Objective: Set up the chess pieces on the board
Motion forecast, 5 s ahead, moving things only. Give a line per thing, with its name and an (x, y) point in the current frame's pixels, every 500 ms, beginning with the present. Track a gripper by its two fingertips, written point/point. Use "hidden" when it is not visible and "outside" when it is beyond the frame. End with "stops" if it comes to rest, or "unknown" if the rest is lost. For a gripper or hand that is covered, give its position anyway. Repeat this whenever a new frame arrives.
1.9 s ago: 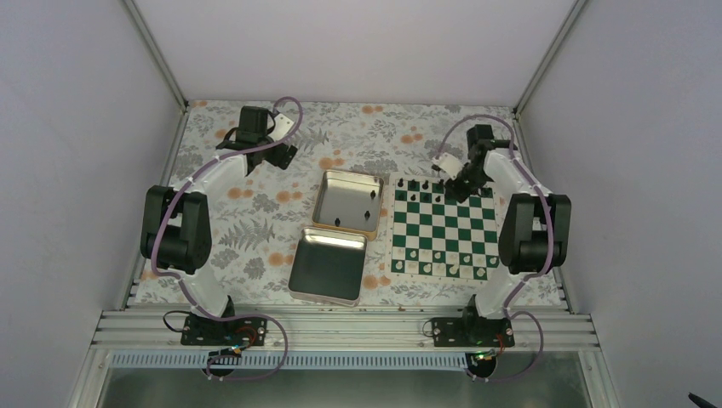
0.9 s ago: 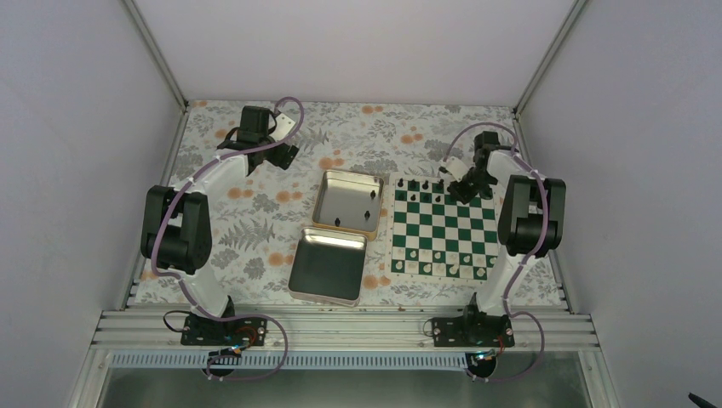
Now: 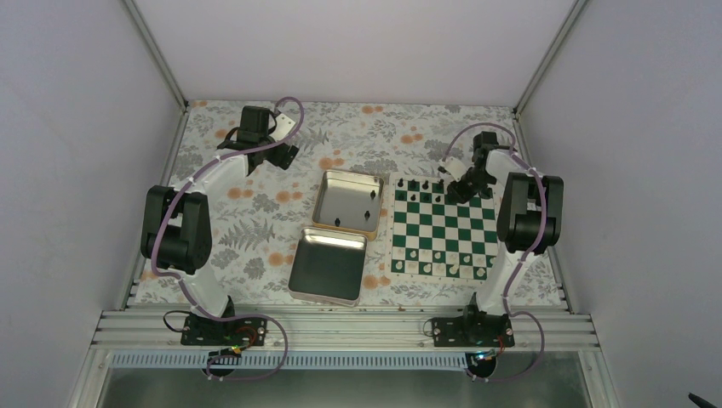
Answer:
robot's right gripper: (449, 199)/(453, 196) (437, 187)/(442, 182) (369, 186)/(372, 178) (373, 197)/(375, 189) (372, 195)/(374, 186) (372, 193)/(374, 186) (374, 192)/(375, 190) (373, 182)/(373, 181) (441, 170)/(442, 170) (460, 195)/(460, 194) (465, 199)/(466, 199)

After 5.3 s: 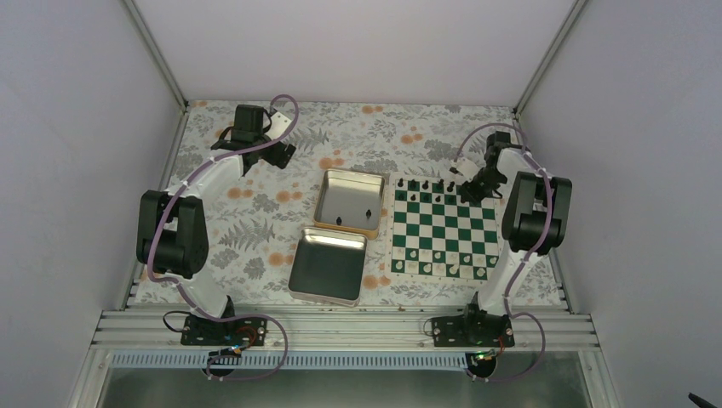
black pawn: (368, 213) (368, 213) (368, 213) (368, 213) (368, 213) hidden hidden hidden hidden hidden (475, 201)
robot's right gripper: (464, 199)/(465, 198) (463, 199)/(468, 195) (422, 175)/(426, 168) (370, 202)/(372, 193) (369, 208)/(371, 199) (368, 215)/(370, 206) (368, 213)/(369, 209) (371, 202)/(371, 201) (444, 167)/(445, 166) (472, 198)/(473, 197) (479, 202)/(480, 202)

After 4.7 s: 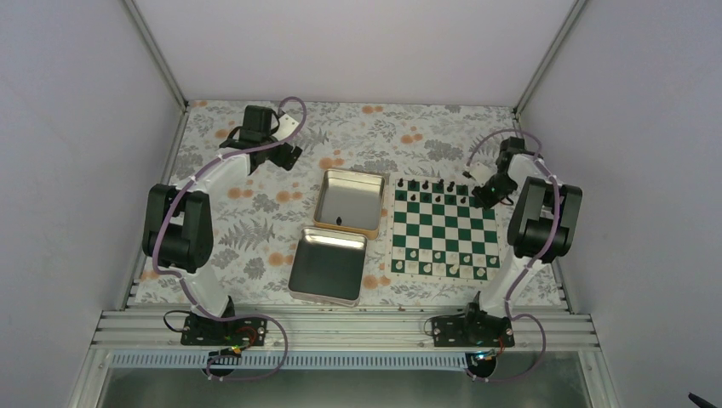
gold-sided metal tin: (350, 203) (350, 203) (350, 203) (350, 203) (350, 203) (350, 203) (350, 203) (350, 203) (346, 194) (333, 181) (330, 178)
black pawn: (338, 220) (338, 220) (338, 220) (338, 220) (338, 220) (338, 220) (338, 220) (338, 220) (334, 208) (324, 196) (321, 193)
robot's left gripper: (273, 133)/(299, 152) (274, 135)/(299, 154) (274, 135)/(299, 154) (274, 135)/(299, 155) (302, 125)/(322, 150) (308, 155)/(324, 176) (317, 166)/(331, 184) (321, 157)/(335, 175) (315, 146)/(330, 165) (296, 132)/(310, 150) (304, 145)/(309, 152)
robot's right gripper: (477, 204)/(478, 204) (479, 200)/(480, 200) (477, 201)/(478, 199) (479, 195)/(485, 191) (434, 165)/(442, 155) (427, 168)/(436, 157) stops

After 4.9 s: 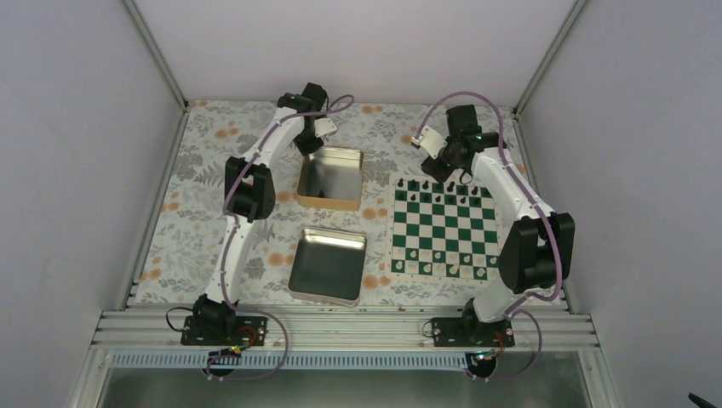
gold-sided metal tin: (331, 178) (326, 174) (324, 170) (324, 171) (327, 173) (336, 187) (351, 186) (358, 183) stops
black pawn: (322, 194) (317, 189) (313, 183) (308, 177) (310, 175) (318, 188) (334, 186) (339, 183) stops
robot's left gripper: (304, 145)/(309, 153) (305, 142)/(306, 144) (309, 139)/(309, 139) (325, 129)/(325, 129) (339, 131)/(339, 131) (353, 151)/(353, 151) (372, 150)/(372, 150) (374, 143)/(373, 145) (356, 129)/(353, 136) (278, 70)/(293, 104) (267, 99)/(289, 126)
robot's right gripper: (424, 171)/(433, 159) (424, 170)/(434, 158) (423, 171)/(433, 159) (423, 173)/(433, 161) (425, 175)/(435, 163) (425, 175)/(435, 163) (425, 175)/(435, 163) (425, 175)/(435, 163) (418, 172)/(428, 159) (360, 183)/(365, 170) (339, 179)/(342, 168)

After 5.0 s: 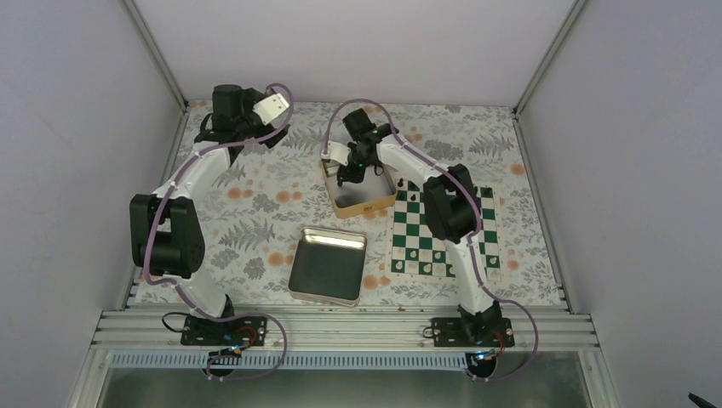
gold-sided metal tin: (359, 183) (359, 183) (359, 183) (359, 183) (359, 183) (359, 183) (359, 183) (359, 183) (351, 180) (343, 178) (343, 177)
black pawn: (340, 183) (340, 183) hidden hidden hidden hidden hidden hidden hidden hidden (487, 202)
robot's left gripper: (267, 97)/(288, 125) (266, 98)/(289, 125) (266, 98)/(289, 125) (280, 98)/(299, 127) (329, 100)/(339, 130) (366, 132)/(367, 155) (363, 157)/(362, 165) (341, 169)/(341, 170) (329, 166)/(329, 167) (325, 162)/(325, 166) (334, 150)/(334, 166)
robot's right gripper: (339, 180)/(342, 170) (336, 184)/(339, 175) (338, 185)/(338, 182) (340, 180)/(341, 178) (394, 146)/(396, 144) (450, 166)/(452, 165) (480, 182)/(482, 180) (487, 193)/(489, 191) (489, 198)/(492, 197) stops

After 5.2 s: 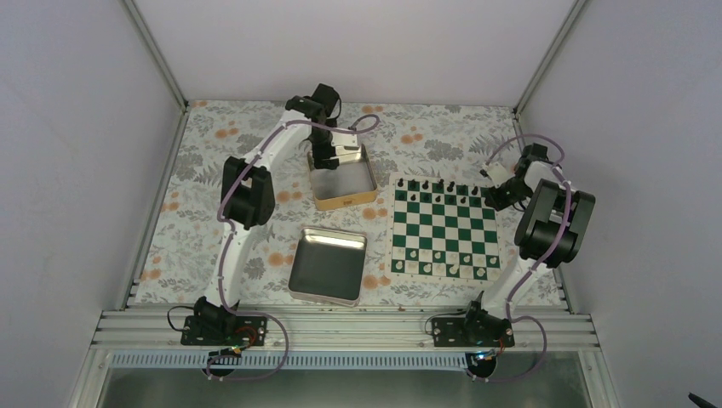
robot's left gripper: (334, 141)/(335, 169) (332, 134)/(333, 163) (331, 128)/(332, 158) (332, 134)/(333, 164) (332, 134)/(333, 164) (330, 136)/(331, 167) (323, 113)/(329, 146) (310, 98)/(321, 132) stops
robot's right gripper: (488, 204)/(490, 202) (487, 205)/(489, 203) (488, 202)/(490, 201) (488, 201)/(490, 200) (486, 202)/(491, 200) (488, 201)/(495, 198) (499, 165)/(530, 149) (482, 159)/(512, 139) (477, 161)/(505, 142) stops

